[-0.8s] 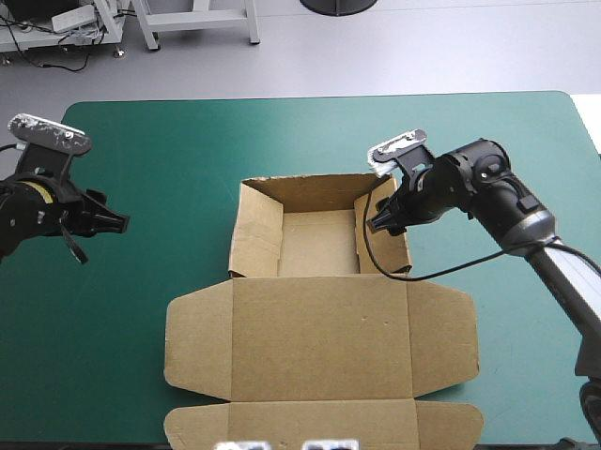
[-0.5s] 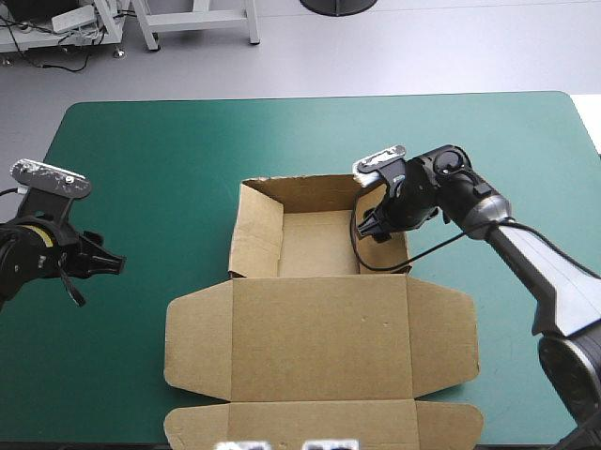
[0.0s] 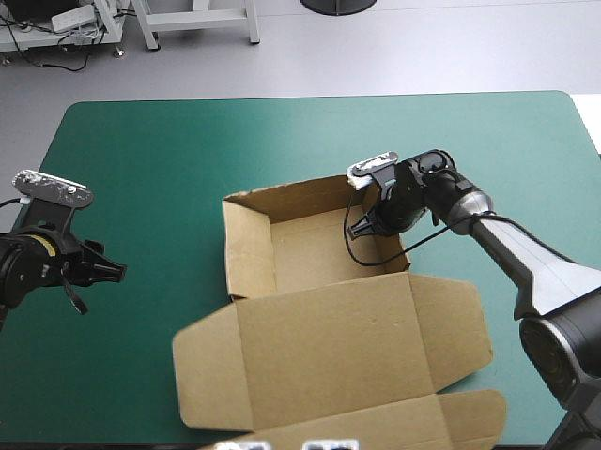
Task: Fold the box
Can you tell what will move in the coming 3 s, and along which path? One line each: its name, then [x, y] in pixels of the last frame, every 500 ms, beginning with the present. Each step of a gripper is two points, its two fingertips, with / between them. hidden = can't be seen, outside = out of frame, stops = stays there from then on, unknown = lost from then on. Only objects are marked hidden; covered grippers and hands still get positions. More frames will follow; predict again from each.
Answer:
open cardboard box: [333, 328] [485, 259] [490, 258] stops
left gripper: [120, 274]/[104, 252] [120, 274]/[104, 252] [120, 272]/[104, 251] [121, 269]/[105, 247] [128, 265]/[112, 244] [137, 277]/[122, 255] [146, 292]/[132, 271]
right gripper: [378, 235]/[387, 233] [535, 148]/[542, 144] [547, 171]/[555, 168] [540, 121]/[550, 106] [487, 124]/[496, 99] [481, 205]/[492, 179] [493, 303]/[505, 276]

